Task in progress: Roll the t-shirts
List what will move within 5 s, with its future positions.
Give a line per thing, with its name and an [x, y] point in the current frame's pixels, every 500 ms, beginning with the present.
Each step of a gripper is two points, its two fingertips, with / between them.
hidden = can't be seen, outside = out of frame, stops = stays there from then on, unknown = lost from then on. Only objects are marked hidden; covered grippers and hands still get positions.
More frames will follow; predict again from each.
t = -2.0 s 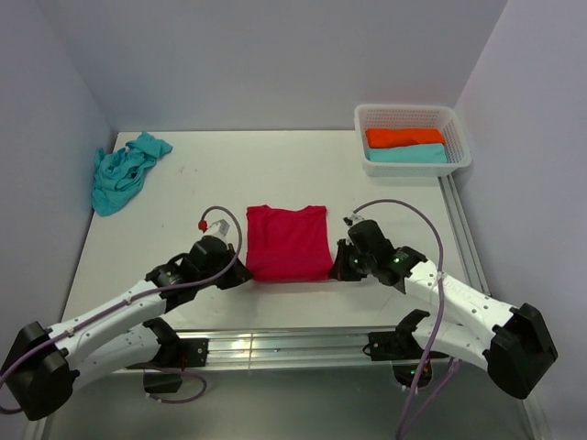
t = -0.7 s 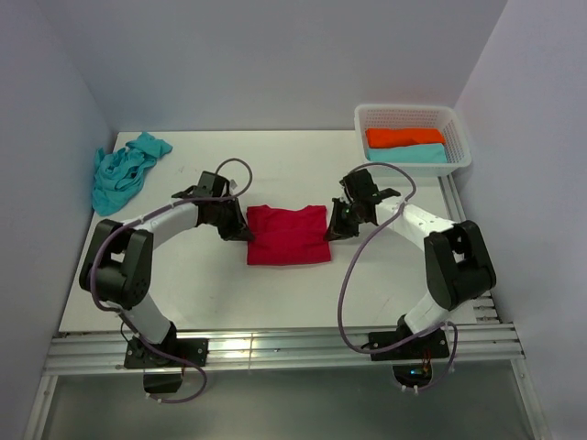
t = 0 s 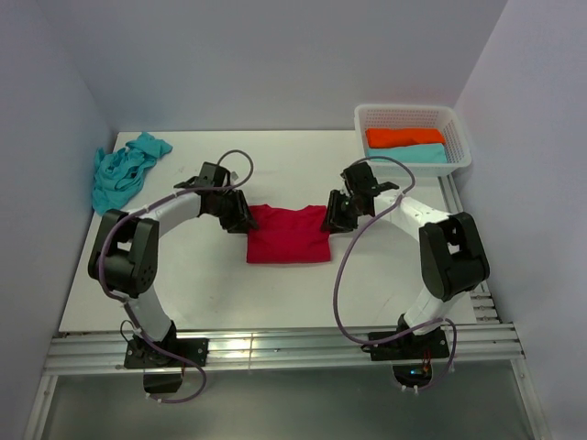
red t-shirt: [288, 235] [288, 235] [288, 235] [288, 235] [287, 239] [286, 247] stops
robot's left gripper: [252, 231]/[258, 228] [245, 223]/[253, 218] [250, 227]/[252, 225] [256, 236]/[257, 236] [259, 235]/[259, 235] [271, 222]/[272, 222] [265, 193]/[270, 191] [187, 199]/[192, 194] [177, 211]/[182, 205] [178, 213]/[183, 207] [179, 218]/[184, 212]
robot's right gripper: [321, 229]/[329, 231] [326, 220]/[330, 221] [325, 221]/[325, 221] [325, 236]/[325, 236] [323, 246]/[323, 246] [297, 286]/[297, 286] [290, 252]/[307, 251] [243, 245]/[272, 238] [243, 262]/[268, 248] [251, 264]/[273, 250] [263, 257]/[270, 253]

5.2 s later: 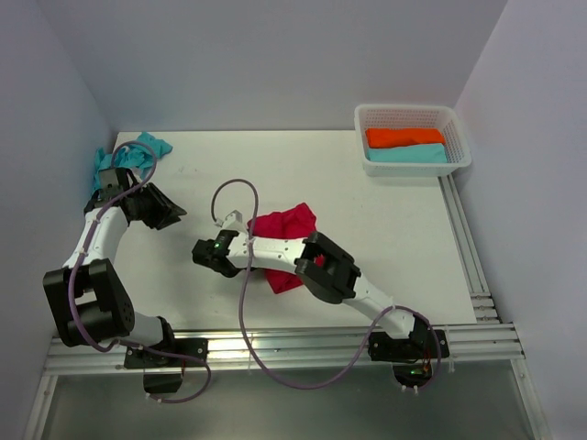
robot's left gripper: [179, 218]/[184, 212] [188, 216]/[193, 211] [244, 220]/[249, 216] [257, 226]/[266, 221] [281, 222]/[288, 217] [262, 214]/[273, 207] [258, 240]/[273, 229] [270, 228]/[282, 217] [279, 226]/[280, 225] stops
robot's right gripper: [270, 254]/[272, 252] [276, 254]/[279, 254] [276, 254]/[277, 255] [276, 253]/[277, 254] [276, 254]/[277, 255] [278, 253]/[279, 255] [279, 253]/[280, 254] [279, 253]/[280, 255] [279, 252]/[282, 256] [285, 246]/[299, 252] [288, 266]/[304, 269]

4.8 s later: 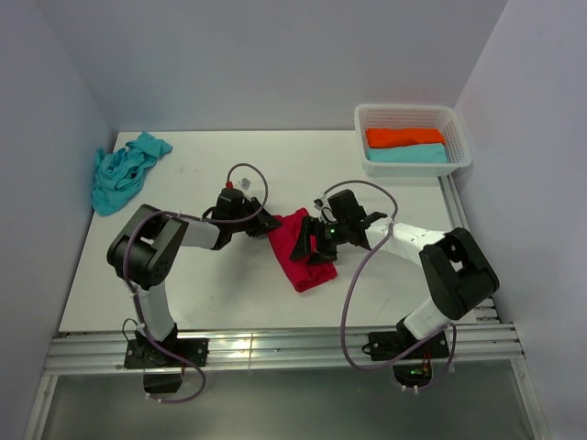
red t-shirt: [301, 250] [298, 255] [298, 255] [298, 255] [298, 255] [298, 255] [298, 255] [297, 256] [296, 260] [300, 262] [302, 263]
robot's left gripper: [278, 226]/[280, 225] [278, 226]/[280, 225] [278, 227]/[280, 226] [277, 227]/[280, 226] [277, 228]/[279, 227] [276, 228]/[278, 227] [276, 229]/[279, 228] [280, 230]/[282, 229] [280, 233]/[282, 231] [276, 239]/[278, 237] [265, 231]/[282, 217]
robot's right gripper: [290, 258]/[306, 262] [290, 280]/[294, 280] [293, 284]/[294, 285] [294, 264]/[312, 263] [272, 271]/[291, 261] [269, 263]/[288, 252] [270, 259]/[289, 250] [277, 270]/[295, 259] [281, 267]/[298, 257] [291, 267]/[296, 264] [301, 271]/[308, 268]

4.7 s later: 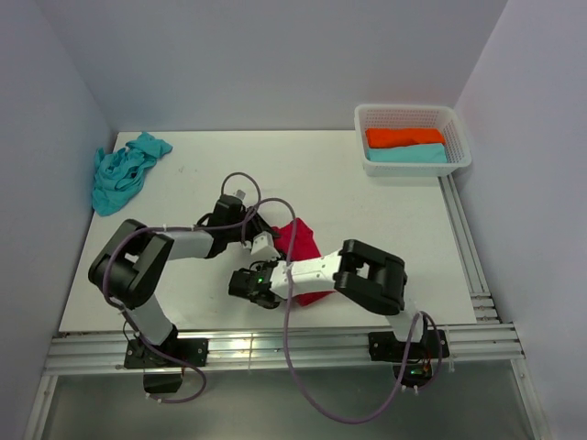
red t-shirt: [302, 262] [302, 264] [302, 267] [303, 268] [302, 268] [302, 264] [301, 263] [301, 263] [296, 265] [291, 266] [289, 267]
robot's left gripper: [273, 239]/[279, 235] [264, 232]/[281, 218] [269, 248]/[286, 236] [274, 250]/[290, 240] [281, 245]/[285, 242] [279, 241]/[284, 237] [279, 241]/[284, 238] [280, 241]/[284, 238] [272, 244]/[277, 241] [265, 248]/[269, 244] [263, 250]/[267, 245]
robot's right gripper: [292, 268]/[298, 265] [303, 268]/[310, 267] [292, 270]/[297, 271] [289, 273]/[293, 275] [288, 273]/[291, 275] [291, 262]/[306, 263] [309, 271]/[332, 269] [308, 286]/[319, 284] [304, 285]/[327, 293] [314, 284]/[330, 301] [312, 281]/[321, 293]

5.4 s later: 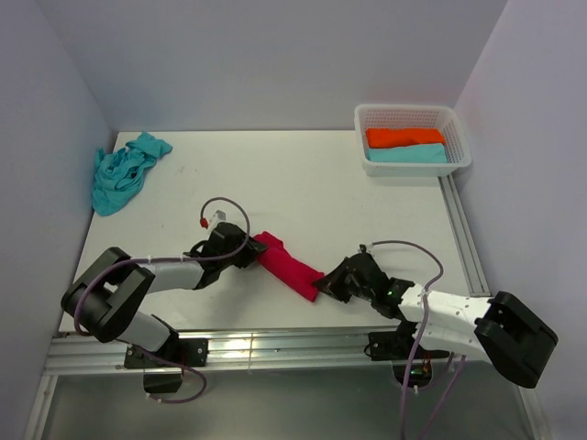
red t-shirt: [289, 267] [287, 266] [288, 267] [288, 267] [289, 266] [289, 265] [290, 262] [312, 202] [341, 158] [357, 148] [330, 156]
white plastic basket: [412, 140] [412, 140] [412, 140] [412, 140] [412, 140] [412, 140] [412, 140] [412, 140] [412, 140] [411, 141] [385, 152]
rolled orange t-shirt: [405, 137] [405, 137] [405, 137] [405, 137] [405, 137] [405, 137] [405, 137] [405, 137] [405, 137] [403, 138] [380, 149]
rolled teal t-shirt: [407, 154] [407, 154] [407, 154] [407, 154] [407, 154] [407, 154] [407, 154] [407, 154] [407, 154] [406, 155] [381, 167]
robot's left gripper: [262, 251]/[266, 247] [232, 250]/[247, 235] [233, 254]/[248, 240] [243, 262]/[258, 254] [243, 265]/[255, 258] [253, 260]/[261, 256] [258, 257]/[258, 257] [270, 193]/[270, 193] [315, 152]/[315, 152] [340, 137]/[340, 137] [321, 155]/[321, 155]
robot's right gripper: [315, 284]/[315, 284] [320, 275]/[320, 275] [326, 270]/[326, 270] [325, 265]/[325, 265] [326, 263]/[326, 263] [326, 263]/[326, 263] [327, 259]/[327, 259] [338, 200]/[338, 200] [374, 147]/[374, 147] [380, 141]/[380, 141] [352, 170]/[352, 170]

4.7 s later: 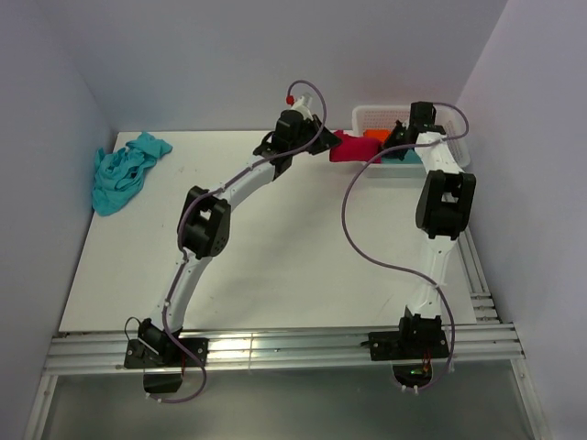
red t-shirt: [359, 148] [315, 160] [328, 160] [354, 161] [367, 171] [365, 178] stops
white plastic basket: [410, 141] [373, 158] [368, 160] stops
rolled orange t-shirt: [403, 138] [368, 154] [363, 157] stops
rolled teal t-shirt: [405, 155] [368, 173] [363, 176] stops
robot's left gripper: [340, 141]/[340, 141] [307, 149]/[307, 149] [293, 161]/[293, 161] [327, 155]/[327, 155] [341, 162]/[341, 162] [340, 172]/[340, 172] stops
robot's right gripper: [375, 154]/[375, 154] [330, 169]/[330, 169] [347, 172]/[347, 172] [390, 157]/[390, 157] [402, 169]/[402, 169] [399, 181]/[399, 181] [397, 184]/[401, 186] [400, 177]/[408, 181] [397, 167]/[399, 168] [358, 166]/[358, 166] [348, 178]/[348, 178]

